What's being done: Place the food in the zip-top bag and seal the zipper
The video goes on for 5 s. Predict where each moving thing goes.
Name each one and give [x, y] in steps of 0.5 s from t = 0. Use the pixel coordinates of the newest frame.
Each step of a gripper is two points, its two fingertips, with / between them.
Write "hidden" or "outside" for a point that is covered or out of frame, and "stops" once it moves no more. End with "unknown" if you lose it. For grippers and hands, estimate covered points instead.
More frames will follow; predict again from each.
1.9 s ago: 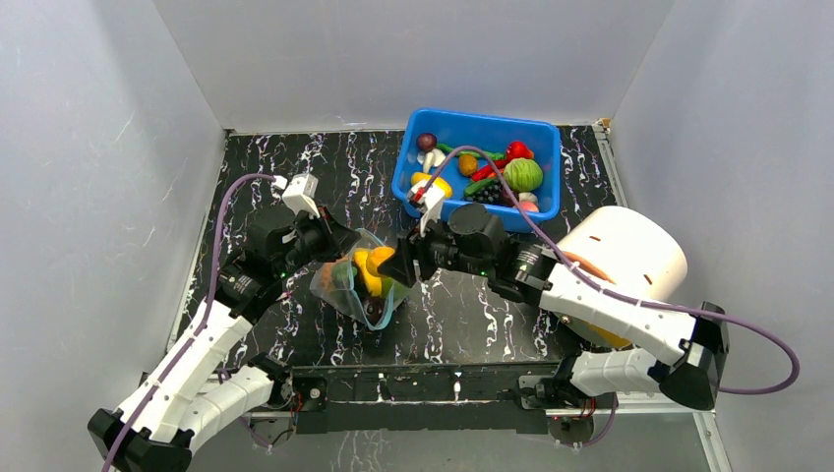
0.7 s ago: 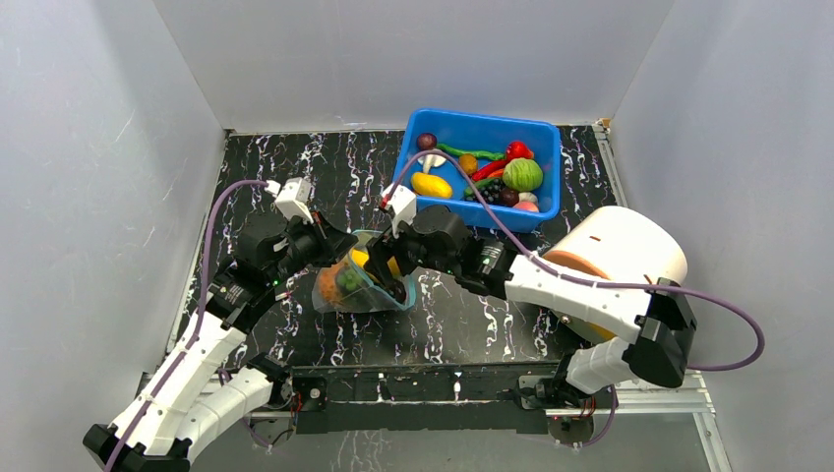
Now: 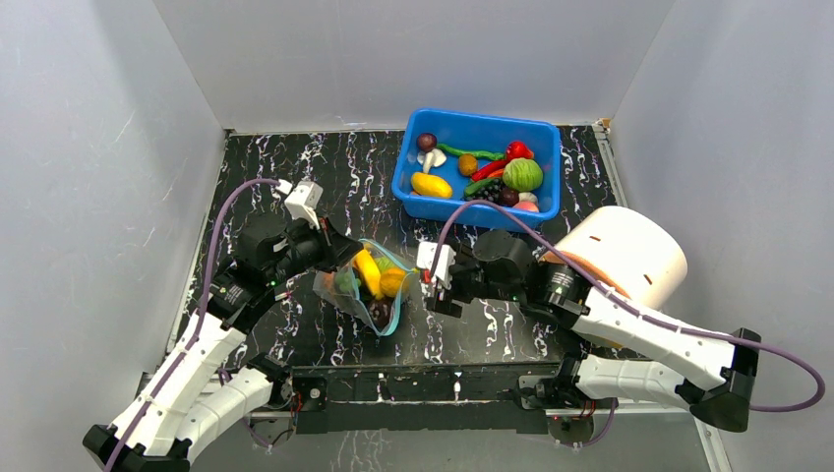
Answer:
robot's left gripper: [362, 244]/[362, 244] [365, 247]/[365, 247] [368, 250]/[368, 250] [346, 234]/[363, 243] [332, 257]/[351, 264] [321, 271]/[342, 276] [331, 251]/[331, 251] [325, 272]/[325, 272] [337, 240]/[351, 249] [366, 229]/[376, 244] [388, 237]/[395, 255]
robot's right gripper: [423, 297]/[428, 264] [420, 294]/[423, 266] [413, 278]/[413, 278] [404, 276]/[405, 276] [401, 263]/[401, 263] [407, 260]/[408, 260] [421, 252]/[421, 252] [420, 273]/[420, 273] [407, 268]/[407, 268] [408, 264]/[409, 264] [412, 258]/[412, 257]

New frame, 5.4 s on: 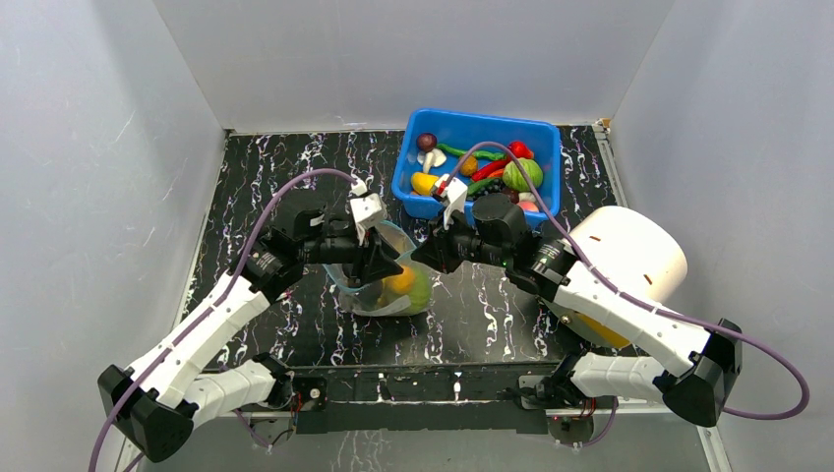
robot's right gripper: [413, 253]/[413, 253] [421, 272]/[429, 256] [418, 273]/[426, 254] [414, 276]/[418, 264] [410, 266]/[412, 262] [410, 268]/[410, 268] [408, 273]/[408, 273] stops

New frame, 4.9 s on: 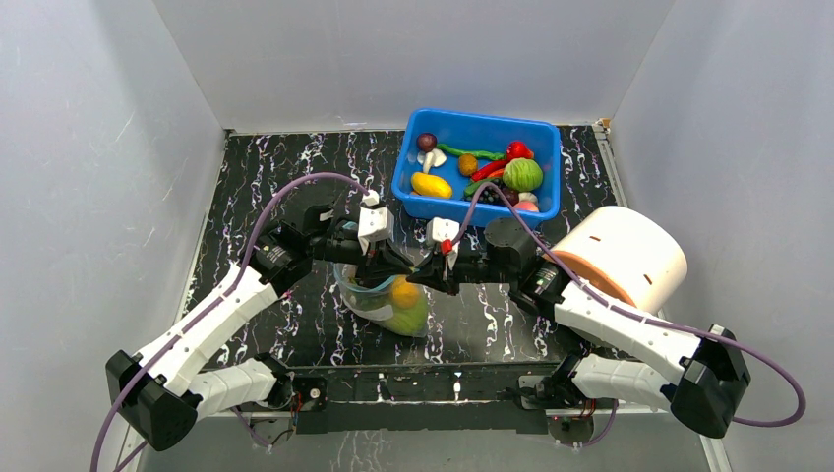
robot's left gripper: [413, 269]/[413, 269] [410, 268]/[410, 268] [410, 266]/[410, 266] [410, 265]/[410, 265] [406, 264]/[406, 264] [400, 266]/[400, 266] [401, 267]/[401, 267] [401, 266]/[401, 266] [395, 266]/[395, 266] stops

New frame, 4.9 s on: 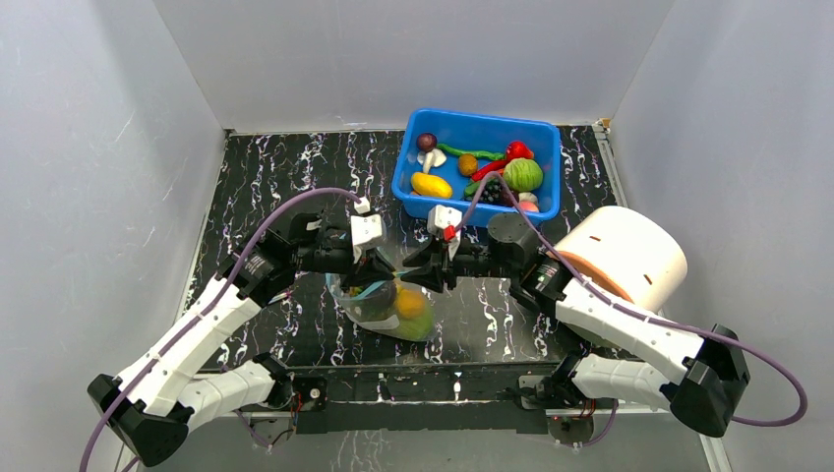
clear zip-top bag with toy food: [383, 296] [382, 296] [382, 294] [382, 296] [380, 300] [378, 297] [391, 298] [407, 293] [414, 291] [399, 282] [382, 273]
robot's left gripper: [395, 274]/[395, 274] [394, 262]/[396, 277] [399, 271]/[399, 275] [399, 273]/[399, 273] [389, 273]/[389, 274] [381, 274]/[381, 274] [374, 275]/[374, 276] [365, 278]/[365, 278] [361, 278]/[361, 279] [358, 277]/[359, 278] [337, 264]/[337, 264]
robot's right gripper: [400, 275]/[401, 266] [400, 275]/[400, 275] [400, 277]/[400, 277] [408, 272]/[408, 272] [417, 262]/[417, 262] [431, 254]/[431, 254] [449, 248]/[449, 248] [471, 245]/[471, 245] [481, 244]/[481, 244] [479, 247]/[479, 247] [448, 236]/[455, 230]

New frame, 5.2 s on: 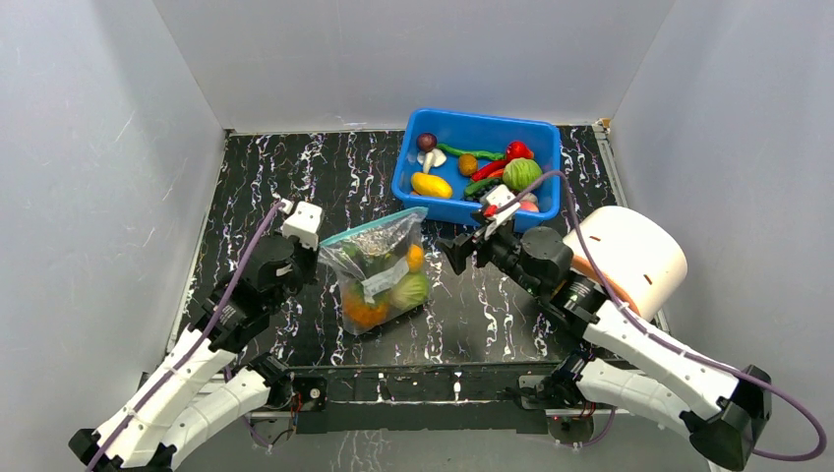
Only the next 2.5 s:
clear zip-top bag with toy food: [377, 270] [356, 252] [346, 242] [345, 230] stops
robot's left gripper: [315, 245]/[316, 246] [294, 219]/[295, 219] [283, 208]/[284, 208] [257, 200]/[297, 192] [305, 202]/[339, 199] [313, 208]/[344, 206]
robot's right gripper: [438, 238]/[468, 214] [444, 236]/[478, 209] [449, 237]/[483, 211] [454, 223]/[492, 207] [461, 222]/[499, 216] [461, 217]/[496, 220]

